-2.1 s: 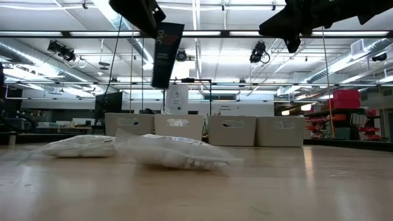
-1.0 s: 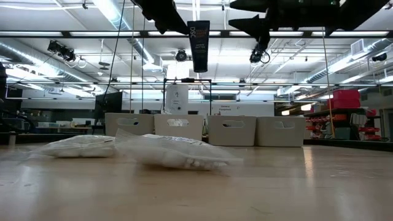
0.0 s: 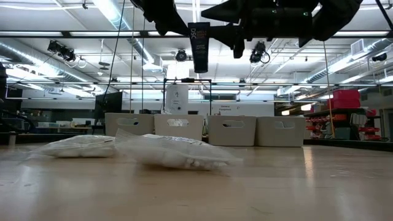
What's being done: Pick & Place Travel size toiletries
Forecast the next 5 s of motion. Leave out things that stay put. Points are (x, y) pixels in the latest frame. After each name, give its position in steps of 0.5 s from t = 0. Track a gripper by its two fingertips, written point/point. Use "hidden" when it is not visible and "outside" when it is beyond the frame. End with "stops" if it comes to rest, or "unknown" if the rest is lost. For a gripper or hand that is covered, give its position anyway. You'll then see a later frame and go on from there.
dark shave butter tube: (200, 47) (199, 47) (198, 48) (198, 48) (198, 47) (198, 47) (198, 46) (199, 39) (201, 39) (202, 44) (204, 55)
robot's left gripper: (189, 34)/(189, 34) (188, 35)/(188, 35) (188, 35)/(188, 35) (188, 35)/(188, 35) (188, 36)/(187, 34) (188, 36)/(187, 32) (181, 38)/(178, 30) (179, 29)/(178, 22) (174, 14)/(174, 12) (167, 10)/(167, 10) (166, 9)/(166, 8)
robot's right gripper: (203, 15)/(203, 30) (203, 20)/(203, 28) (203, 23)/(203, 29) (203, 24)/(203, 27) (203, 26)/(203, 27) (203, 26)/(203, 27) (203, 26)/(203, 26) (205, 19)/(205, 19) (207, 18)/(207, 18) (207, 24)/(207, 24) (209, 35)/(209, 35)

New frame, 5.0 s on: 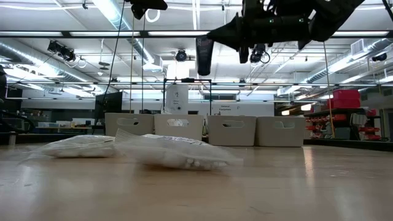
dark shave butter tube: (204, 55) (216, 80) (225, 94) (235, 105) (240, 110) hidden hidden hidden hidden hidden hidden
robot's left gripper: (166, 9)/(166, 8) (166, 9)/(166, 9) (166, 9)/(166, 9) (166, 9)/(166, 9) (167, 9)/(167, 9) (165, 13)/(165, 12) (162, 16)/(162, 15) (162, 13)/(162, 13) (148, 27)/(148, 27) (132, 48)/(131, 48) (99, 85)/(99, 85)
robot's right gripper: (209, 35)/(209, 35) (217, 62)/(218, 62) (225, 76)/(225, 76) (233, 87)/(233, 87) (237, 95)/(237, 95) (236, 94)/(239, 96) (225, 78)/(228, 82) (215, 60)/(215, 65) (213, 54)/(213, 59) stops

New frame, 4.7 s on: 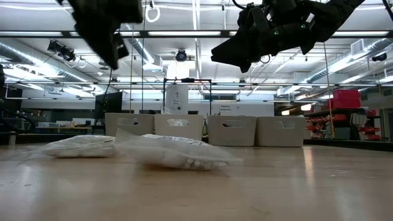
plastic bag of white items: (80, 147) (80, 147) (80, 147) (80, 147) (80, 147) (80, 147) (82, 147) (88, 146) (92, 140) (103, 129) (132, 102)
robot's left gripper: (117, 67)/(117, 67) (98, 86)/(98, 86) (78, 116)/(70, 112) (72, 134)/(51, 129) (76, 144)/(54, 141) (78, 146)/(57, 145) (72, 146)/(63, 146) (68, 146)/(67, 146) (67, 140)/(66, 140) (78, 114)/(77, 114) (114, 83)/(114, 83)

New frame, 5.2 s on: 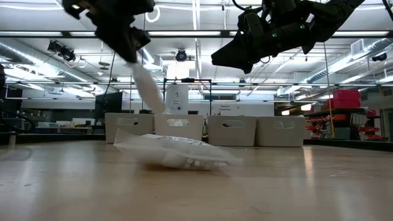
plastic bag of white items: (147, 87) (159, 77) (171, 66) (174, 65) (177, 64) (181, 64) (191, 88) (190, 95) (185, 103) (179, 111) (178, 124)
robot's left gripper: (132, 67)/(132, 67) (157, 50)/(156, 50) (163, 50)/(163, 50) (162, 56)/(162, 56) (171, 51)/(171, 51) (174, 50)/(174, 50) (187, 73)/(187, 73) (187, 81)/(187, 81) (178, 94)/(178, 94) (179, 94)/(178, 94) (173, 98)/(170, 101)

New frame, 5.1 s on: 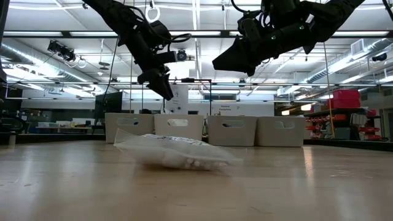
robot's left gripper: (173, 98)/(170, 100) (183, 75)/(183, 76) (187, 47)/(187, 45) (193, 28)/(192, 25) (187, 14)/(186, 12) (176, 17)/(176, 17) (156, 32)/(156, 31) (145, 19)/(144, 18) outside outside (141, 44)/(106, 40)
robot's right gripper: (214, 63)/(215, 67) (214, 63)/(215, 67) (214, 62)/(215, 66) (214, 61)/(215, 66) (214, 55)/(214, 62) (214, 51)/(213, 58) (215, 50)/(214, 57) (218, 41)/(216, 49) (225, 29)/(220, 39) (230, 34)/(225, 43) (235, 49)/(230, 57)

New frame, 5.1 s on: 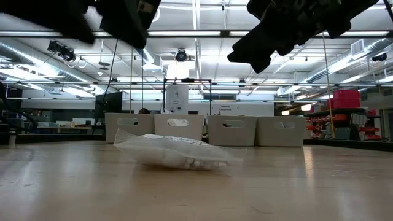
bag of cotton balls and swabs: (177, 152) (177, 152) (177, 152) (182, 150) (185, 149) (189, 147) (193, 145) (196, 103) (182, 87) (192, 69) (189, 64)
robot's left gripper: (140, 43)/(94, 38) (147, 95)/(80, 113) (163, 127)/(114, 162) (159, 125)/(132, 144) (153, 129)/(140, 138) (147, 133)/(146, 134) (150, 119)/(149, 120) (167, 49)/(167, 49) (184, 35)/(184, 35) (192, 31)/(192, 31) (190, 32)/(190, 32)
robot's right gripper: (236, 50)/(231, 58) (235, 50)/(230, 58) (235, 55)/(230, 62) (235, 55)/(230, 62) (235, 56)/(231, 62) (235, 56)/(231, 62) (234, 55)/(231, 62) (234, 55)/(230, 62) (232, 51)/(229, 57) (230, 22)/(229, 25) (257, 27)/(257, 28)

